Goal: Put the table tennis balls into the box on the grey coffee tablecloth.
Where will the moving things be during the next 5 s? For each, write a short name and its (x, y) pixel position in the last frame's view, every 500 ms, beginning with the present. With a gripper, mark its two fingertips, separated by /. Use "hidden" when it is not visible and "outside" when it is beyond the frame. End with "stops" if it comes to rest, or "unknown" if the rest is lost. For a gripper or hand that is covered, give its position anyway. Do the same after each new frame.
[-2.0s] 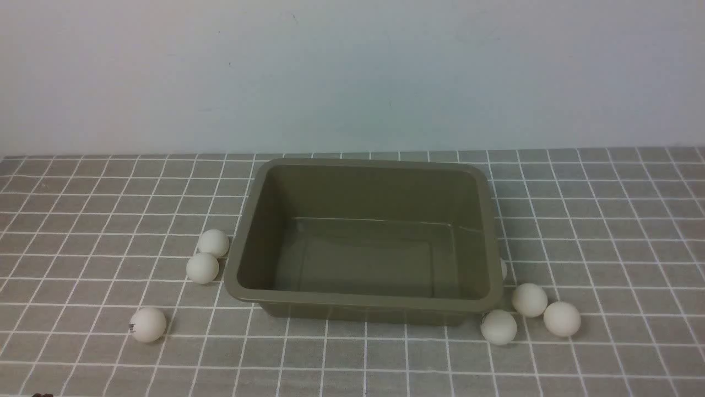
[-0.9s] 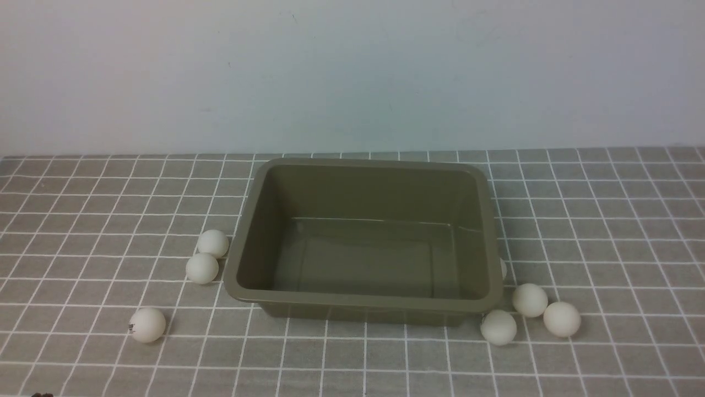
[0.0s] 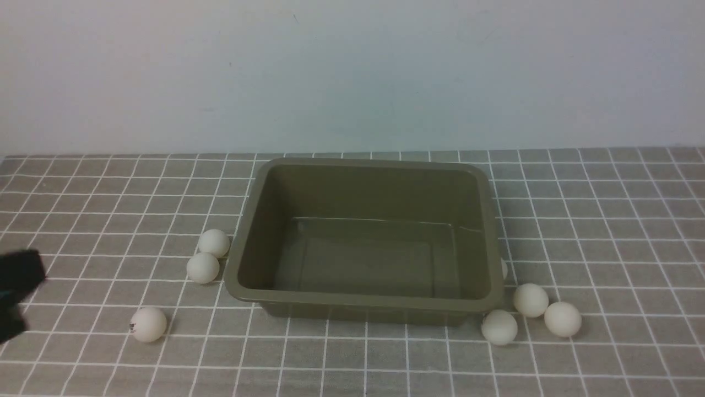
white table tennis ball: (148, 324) (148, 324) (148, 324) (148, 324) (148, 324) (148, 324) (164, 289) (192, 232) (245, 237) (308, 273) (340, 261)
white table tennis ball: (562, 319) (562, 319) (562, 319) (562, 319) (562, 319) (562, 319) (562, 319) (562, 319) (563, 319) (564, 304) (566, 228)
white table tennis ball: (530, 300) (530, 300) (530, 300) (530, 300) (530, 300) (530, 300) (530, 300) (530, 300) (530, 300) (529, 295) (524, 269)
robot's left gripper: (26, 258)/(26, 258) (121, 318)/(121, 318) (124, 307)/(144, 309) (123, 314)/(171, 316) (122, 317)/(170, 320) (121, 318)/(170, 320) (137, 322)/(182, 324) (144, 235)/(174, 236) (285, 222)/(312, 227) (272, 187)/(317, 200) (139, 139)/(139, 139)
robot's right gripper: outside outside outside (612, 235)/(613, 235) (668, 127)/(668, 127) outside (669, 358)/(670, 358) outside (588, 314)/(619, 309) (551, 318)/(584, 311) (544, 225)/(574, 224)

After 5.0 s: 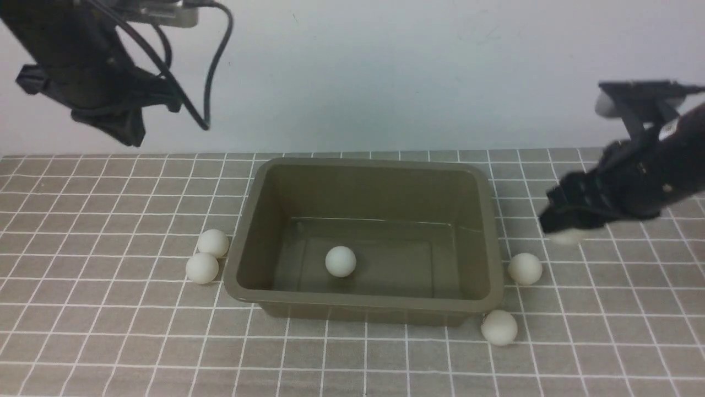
white table tennis ball: (340, 261) (372, 256) (364, 265) (333, 291) (317, 295) (315, 295) (328, 292) (340, 291) (339, 291) (333, 291) (329, 291)
white table tennis ball: (566, 228) (442, 225) (402, 220) (384, 220) (393, 226) (418, 226) (420, 223) (405, 224) (395, 225) (398, 226) (402, 227)
white table tennis ball: (202, 268) (202, 268) (197, 268) (174, 203) (254, 193) (332, 252) (382, 271) (415, 274) (424, 259) (415, 249) (401, 258)
white table tennis ball: (524, 269) (528, 260) (531, 255) (534, 258) (534, 259) hidden hidden (602, 205) (608, 210) (594, 226) (580, 237)
robot's left gripper: (139, 139)/(139, 139) (178, 245)/(196, 246) (184, 268)/(221, 275) (160, 209)/(188, 215) (271, 188)/(298, 195) (263, 177)/(296, 187) (167, 127)/(167, 127) (158, 135)/(158, 135) (150, 145)/(150, 145) stops
robot's right gripper: (544, 225)/(574, 224) (451, 185)/(498, 179) (608, 119)/(665, 101) (687, 164)/outside (578, 212)/(619, 216) (525, 261)/(568, 266) (565, 252)/(565, 252) (594, 164)/(615, 166) (595, 202)/(630, 206) (582, 183)/(616, 191) (553, 226)/(598, 232)

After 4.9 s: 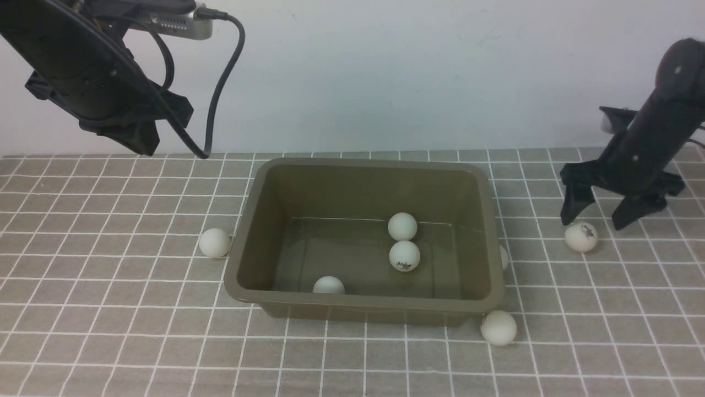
white table tennis ball: (404, 256) (390, 265) (379, 274) (373, 277) (368, 278) (363, 277) (359, 275) (357, 273) (362, 270) (368, 268) (368, 269)
white table tennis ball: (580, 236) (580, 242) (561, 228) (471, 254) (408, 265) (388, 256) (368, 246) (359, 241) (368, 241) stops
white table tennis ball: (214, 244) (214, 244) (214, 244) (214, 244) (225, 242) (252, 239) (280, 235) (306, 239) (329, 256) (340, 256) (340, 258)
white table tennis ball: (499, 328) (499, 328) (499, 328) (499, 328) (499, 328) (499, 328) (499, 328) (499, 328) hidden (486, 200) (453, 226)
robot's left gripper: (150, 145)/(150, 145) (150, 144)/(150, 144) (151, 144)/(151, 144) (188, 189)/(197, 190) (197, 230)/(235, 235) (189, 234)/(214, 239) (236, 161)/(263, 166) (269, 196)/(317, 207) (250, 142)/(252, 142) (172, 153)/(172, 153) (176, 206)/(176, 206)
robot's right gripper: (564, 226)/(609, 233) (548, 258)/(592, 260) (542, 195)/(570, 198) (415, 219)/(452, 213) (473, 116)/(526, 98) (601, 90)/(648, 82) (532, 308)/(562, 302) (492, 339)/(538, 326) (498, 342)/(525, 335) (504, 253)/(534, 245) (457, 185)/(503, 175)

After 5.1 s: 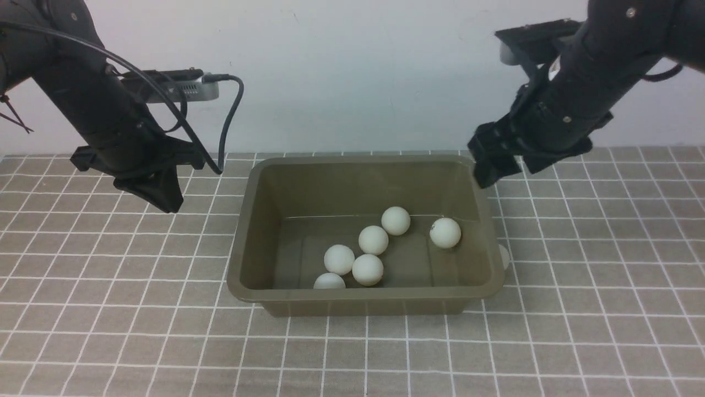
olive plastic box: (365, 234) (356, 234) (347, 234) (346, 234) (347, 234) (399, 239) (410, 240) stops
white table tennis ball: (329, 288) (325, 287) (321, 287) (307, 288) (304, 289) (362, 301) (413, 299) (434, 299) stops
white table tennis ball: (395, 221) (391, 221) (387, 221) (376, 221) (376, 221) (422, 223) (431, 224) (420, 226) (421, 225) (428, 224) (429, 224)
white table tennis ball: (368, 269) (363, 270) (358, 270) (352, 269) (352, 269) (404, 272) (456, 272) (473, 270) (483, 266) stops
white table tennis ball: (373, 239) (369, 239) (365, 239) (357, 237) (352, 237) (401, 240) (430, 247) (439, 248) stops
white table tennis ball: (339, 259) (334, 260) (328, 261) (322, 264) (322, 264) (372, 269) (423, 273) (439, 273) stops
white table tennis ball: (445, 233) (431, 223) (416, 214) (405, 214) (403, 214) (450, 218) (466, 216) stops
white table tennis ball: (493, 258) (493, 258) (493, 258) (524, 206) (430, 265) (446, 252) (474, 252) (474, 246) (471, 243) stops
white table tennis ball: hidden hidden hidden (220, 254) hidden (237, 254) (236, 255) (230, 256) (284, 192) (334, 230) (371, 258)
robot's left gripper: (176, 206)/(176, 206) (174, 202)/(174, 202) (174, 201)/(174, 201) (174, 201)/(174, 201) (174, 201)/(174, 201) (179, 202)/(179, 202) (215, 233)/(226, 235) (222, 257)/(251, 261) (252, 181)/(278, 185) (336, 225)/(370, 233) (318, 111)/(322, 112)
robot's right gripper: (482, 179)/(525, 170) (533, 250)/(542, 250) (473, 256)/(513, 260) (498, 209)/(526, 211) (401, 226)/(439, 220) (489, 223)/(492, 223) (545, 95)/(545, 95) outside outside outside outside

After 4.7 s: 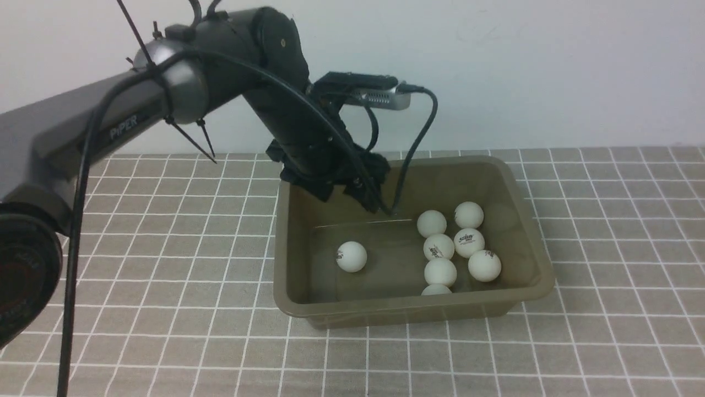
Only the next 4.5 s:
white table tennis ball: (351, 257) (384, 259) (401, 270) (406, 283) (402, 274) stops
robot's left gripper: (337, 195)/(378, 205) (264, 36)/(264, 36) (72, 121)/(72, 121) (38, 222)/(38, 222) (42, 231)/(42, 231) (36, 389)/(36, 389) outside stops

